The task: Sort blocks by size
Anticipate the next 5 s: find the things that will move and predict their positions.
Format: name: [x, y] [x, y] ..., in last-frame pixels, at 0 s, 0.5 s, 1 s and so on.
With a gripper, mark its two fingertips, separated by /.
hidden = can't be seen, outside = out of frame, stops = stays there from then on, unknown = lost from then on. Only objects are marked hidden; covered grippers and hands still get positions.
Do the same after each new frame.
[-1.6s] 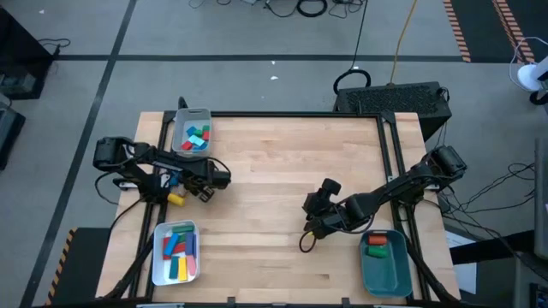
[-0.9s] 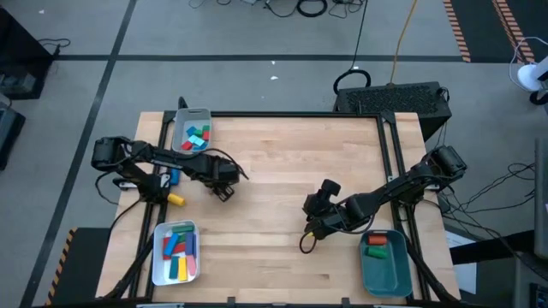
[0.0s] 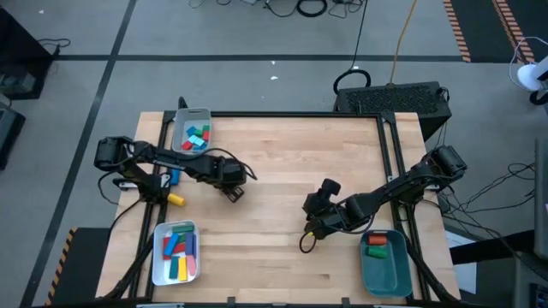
natural wood cylinder: hidden hidden [282, 186] [283, 193] [285, 199] [285, 203] [317, 221] hidden hidden hidden hidden
robot's left gripper: [227, 180]/[231, 185] [266, 177]/[269, 182] [286, 184]/[287, 192] [287, 192]/[288, 201] [290, 195]/[290, 205] [290, 197]/[290, 207] [288, 187]/[290, 206] [286, 188]/[289, 207] [286, 184]/[289, 202] stops
robot's right gripper: [303, 206]/[308, 195] [299, 209]/[304, 198] [285, 208]/[291, 196] [280, 212]/[286, 199] [276, 209]/[281, 197] [278, 207]/[281, 200] [309, 225]/[310, 218] [361, 248]/[362, 242] [381, 268]/[383, 262] [379, 265]/[384, 253] [361, 258]/[366, 246]

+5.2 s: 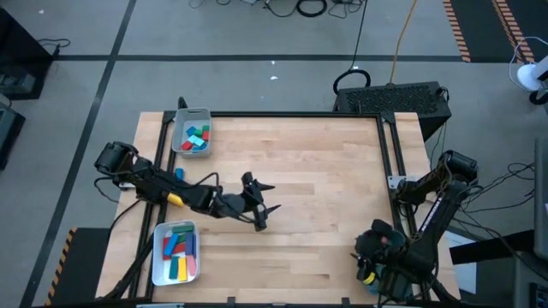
blue cylinder: [179, 176] [181, 176] [191, 177] [197, 177] hidden hidden hidden hidden hidden [255, 203] [256, 211]
robot's left gripper: [276, 188]/[282, 205] [269, 197]/[274, 215] [254, 200]/[260, 217] [202, 180]/[215, 190] [197, 169]/[211, 176] [216, 171]/[229, 178] [219, 174]/[230, 182] [227, 176]/[233, 182] [241, 189]/[244, 195] [256, 202]/[257, 208] [257, 210]/[258, 216]
robot's right gripper: [352, 253]/[357, 240] [330, 235]/[335, 223] [295, 225]/[298, 211] [279, 204]/[282, 191] [273, 212]/[275, 198] [277, 212]/[279, 199] [277, 213]/[280, 200] [277, 213]/[280, 200] [279, 214]/[281, 201] [279, 219]/[278, 206] [273, 224]/[271, 212]

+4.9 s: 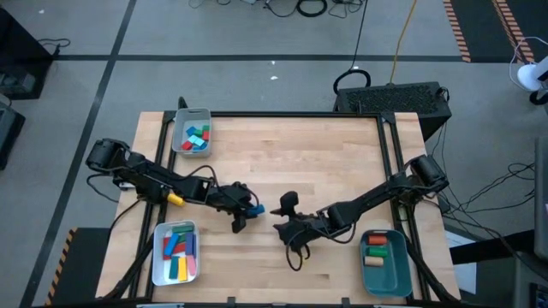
blue cylinder: [255, 210] [259, 212] [260, 216] [261, 221] [262, 223] [263, 224] [267, 225] [274, 227] hidden hidden hidden
robot's left gripper: [256, 209]/[257, 216] [260, 211]/[260, 218] [261, 215]/[261, 222] [262, 221]/[262, 228] [264, 223]/[263, 230] [264, 224]/[263, 231] [264, 225]/[261, 236] [263, 214]/[262, 227] [247, 205]/[251, 217] [241, 200]/[245, 212] [236, 200]/[242, 211]
robot's right gripper: [273, 225]/[271, 213] [268, 223]/[266, 211] [267, 222]/[265, 210] [269, 229]/[265, 219] [268, 230]/[263, 220] [266, 227]/[264, 221] [268, 230]/[265, 225] [291, 231]/[288, 225] [329, 243]/[327, 236] [363, 241]/[362, 234] [379, 253]/[379, 246]

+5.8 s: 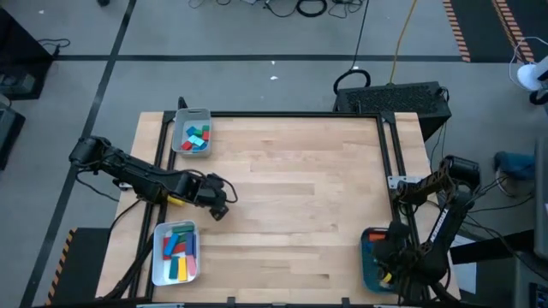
robot's left gripper: [214, 195]/[223, 205] [188, 198]/[200, 205] [179, 198]/[192, 204] [180, 199]/[189, 210] [184, 197]/[188, 211] [182, 193]/[187, 207] [183, 190]/[189, 207] [173, 192]/[175, 210] [170, 194]/[172, 210] [176, 190]/[176, 205] [223, 193]/[225, 207]
robot's right gripper: [376, 251]/[379, 241] [364, 258]/[367, 245] [358, 258]/[360, 245] [356, 255]/[359, 242] [354, 252]/[356, 240] [353, 253]/[355, 240] [352, 253]/[354, 240] [352, 255]/[354, 242] [352, 257]/[354, 245] [350, 256]/[352, 243] [329, 233]/[333, 222]

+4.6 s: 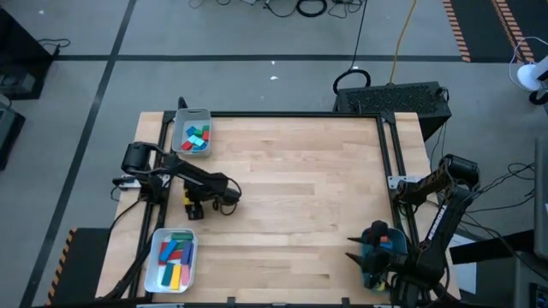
yellow cylinder: [187, 197] hidden [285, 203] [289, 207] [289, 210] [312, 223] [339, 238] [364, 252] hidden hidden [372, 255]
robot's left gripper: [182, 190]/[183, 204] [241, 194]/[243, 209] [284, 197]/[284, 213] [295, 202]/[291, 218] [295, 204]/[291, 220] [294, 210]/[285, 229] [283, 194]/[283, 215] [261, 196]/[264, 218] [251, 195]/[256, 217] [231, 187]/[239, 208] [224, 185]/[233, 207]
robot's right gripper: [347, 252]/[349, 239] [323, 230]/[326, 218] [305, 224]/[306, 213] [291, 213]/[292, 202] [285, 213]/[285, 205] [286, 224]/[287, 218] [327, 222]/[328, 214] [365, 259]/[366, 251] [373, 266]/[375, 257] [376, 248]/[380, 236] [346, 228]/[350, 217]

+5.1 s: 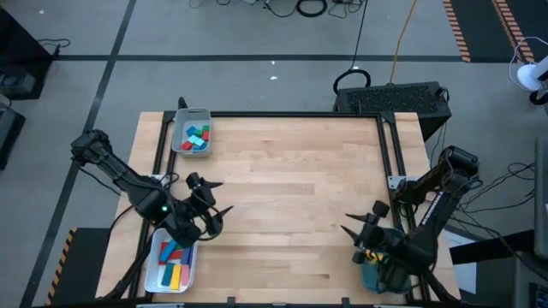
robot's left gripper: [224, 184]/[234, 206] [249, 189]/[251, 204] [258, 182]/[260, 193] [240, 159]/[242, 168] [225, 158]/[227, 167] [211, 155]/[214, 163] [208, 159]/[210, 167] [209, 163]/[211, 170] [212, 167]/[213, 174] [214, 169]/[214, 177] [217, 175]/[218, 182]
robot's right gripper: [343, 224]/[347, 215] [310, 216]/[310, 212] [279, 192]/[279, 192] [299, 164]/[299, 164] [326, 162]/[326, 162] [343, 162]/[343, 162] [344, 166]/[344, 166] [344, 170]/[344, 170] [341, 176]/[341, 176] stops

